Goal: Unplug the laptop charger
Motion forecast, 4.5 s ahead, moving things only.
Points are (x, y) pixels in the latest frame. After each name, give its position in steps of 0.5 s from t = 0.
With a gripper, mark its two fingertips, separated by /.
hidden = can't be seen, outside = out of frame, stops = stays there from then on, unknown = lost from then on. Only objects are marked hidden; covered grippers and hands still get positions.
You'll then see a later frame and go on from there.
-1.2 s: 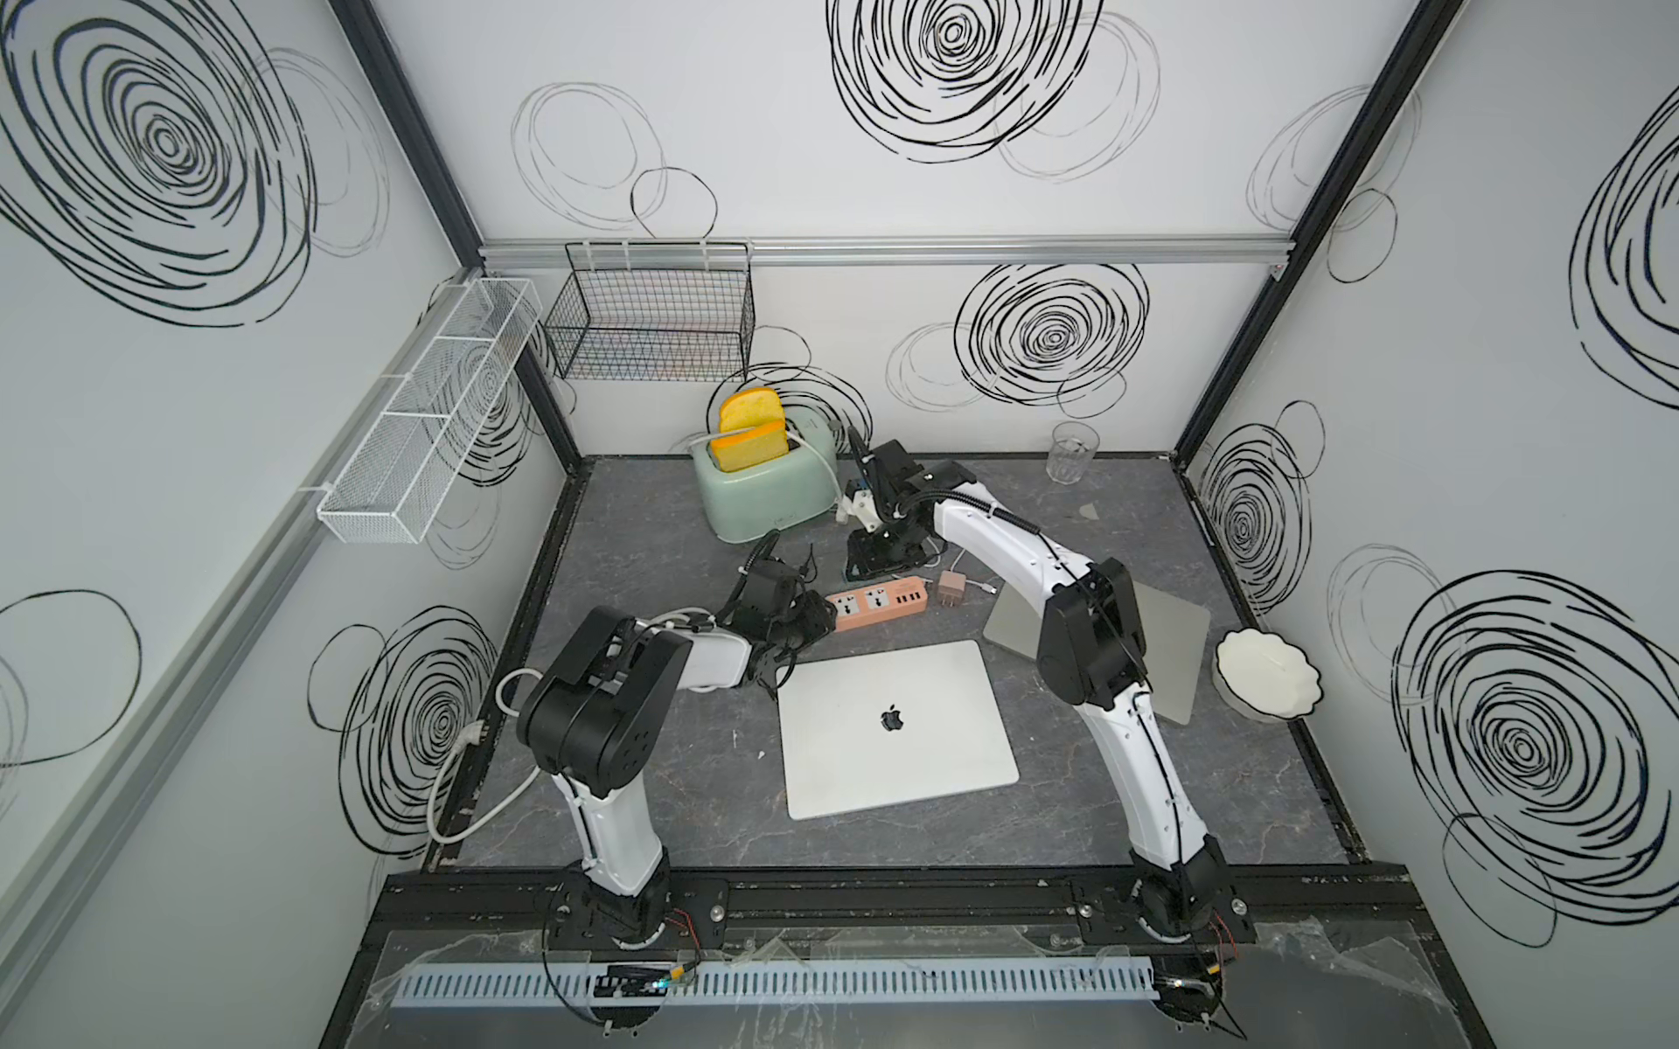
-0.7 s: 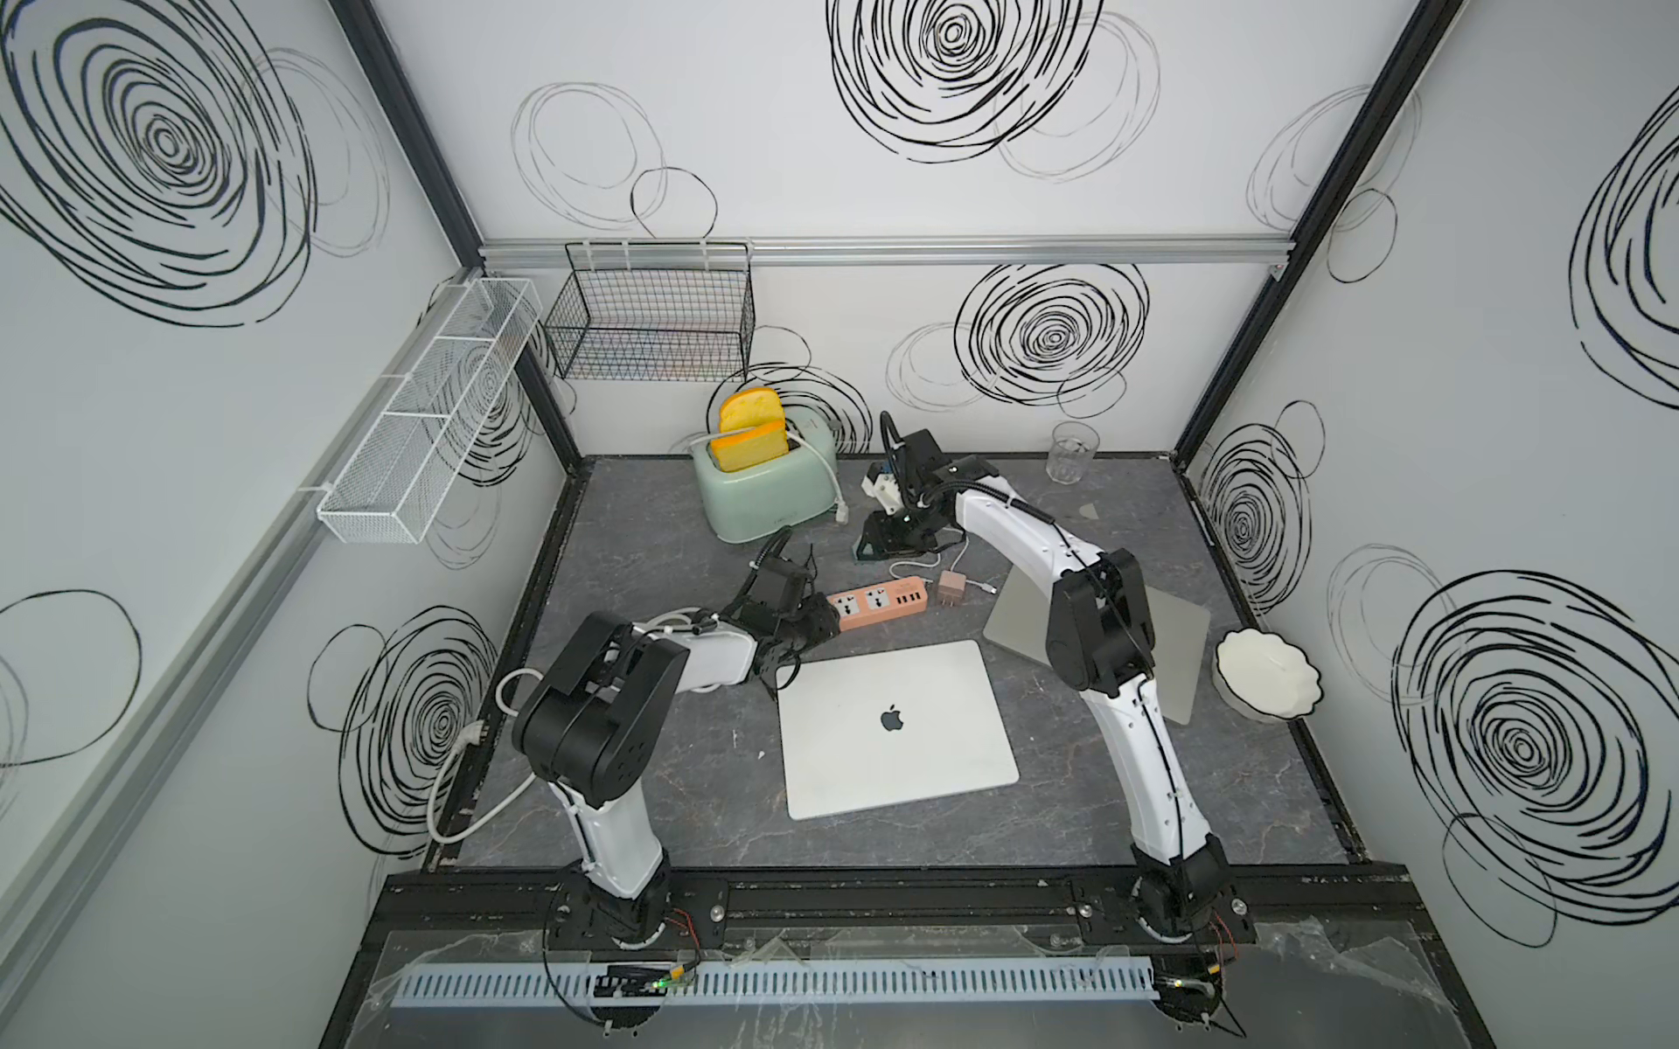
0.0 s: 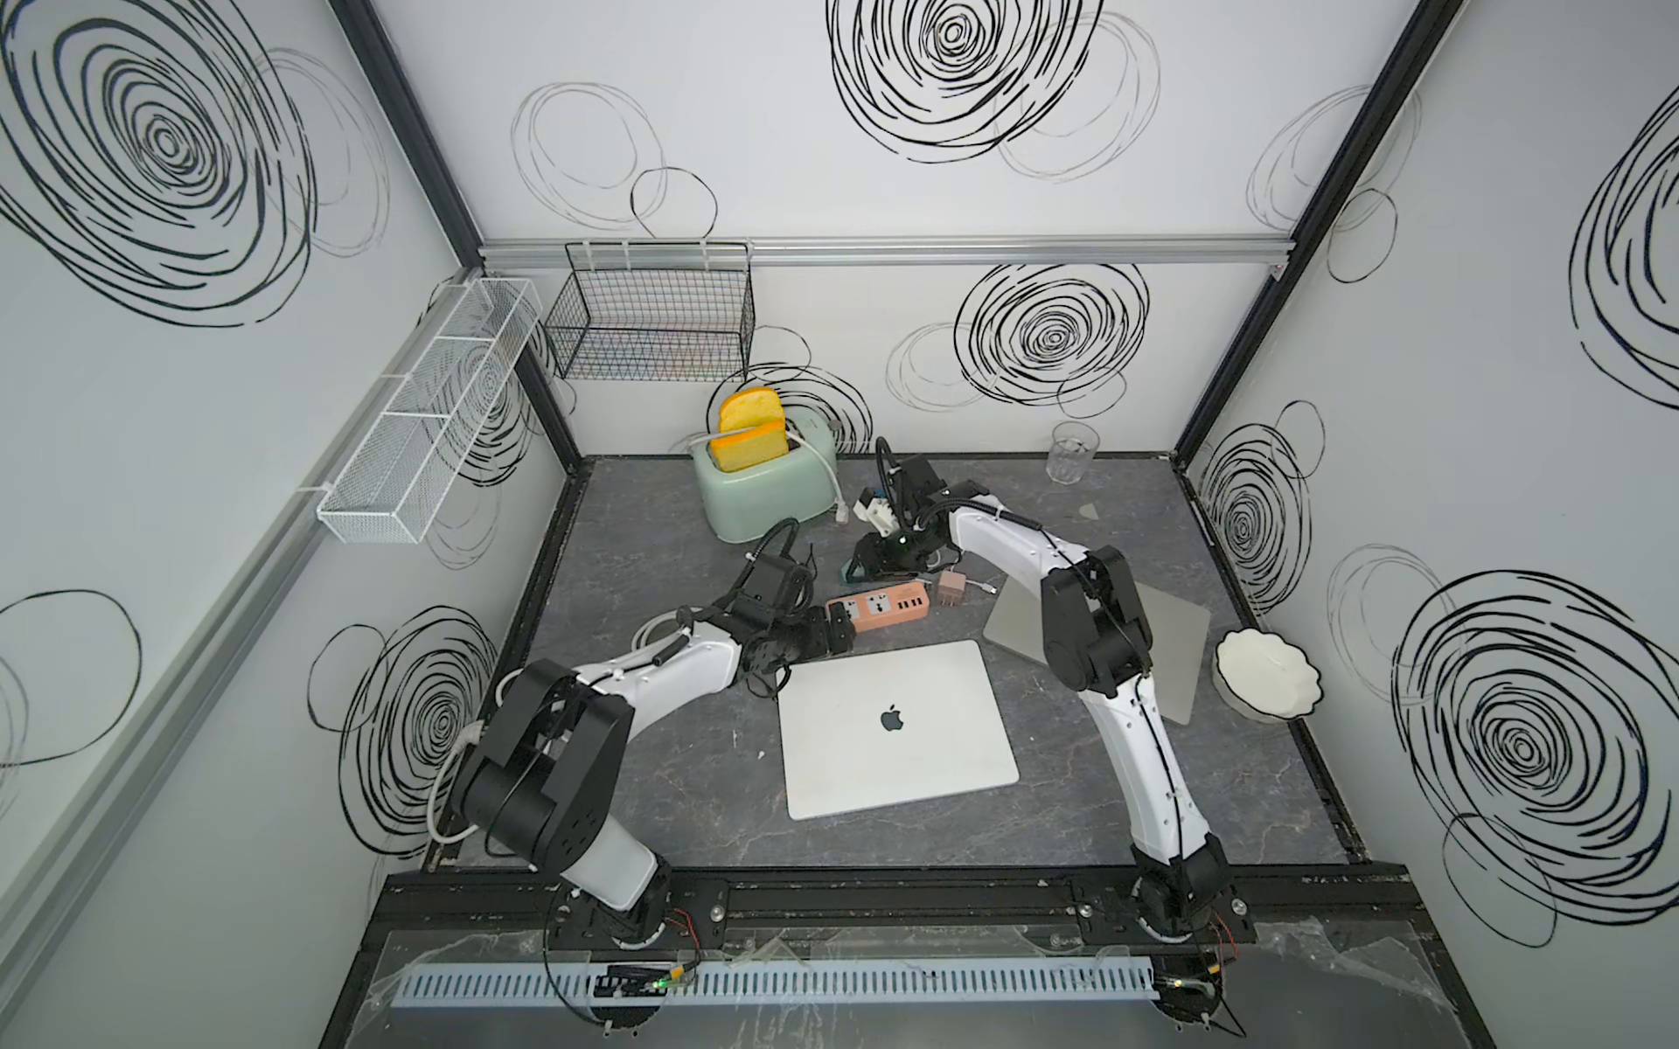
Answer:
robot's left gripper: (800, 647)/(855, 631) (790, 615)/(848, 606) (693, 590)/(751, 569) (661, 612)/(722, 594) (640, 627)/(706, 612) (612, 629)/(676, 607) (612, 612)/(676, 593) (648, 596)/(713, 591) stops
robot's right gripper: (847, 580)/(868, 579) (846, 569)/(891, 562) (959, 525)/(1015, 511) (1052, 624)/(1118, 619) (1037, 605)/(1101, 593) (1035, 629)/(1096, 611) (1070, 614)/(1136, 605) (1065, 609)/(1129, 602) (1074, 597)/(1138, 594) (1074, 596)/(1138, 593)

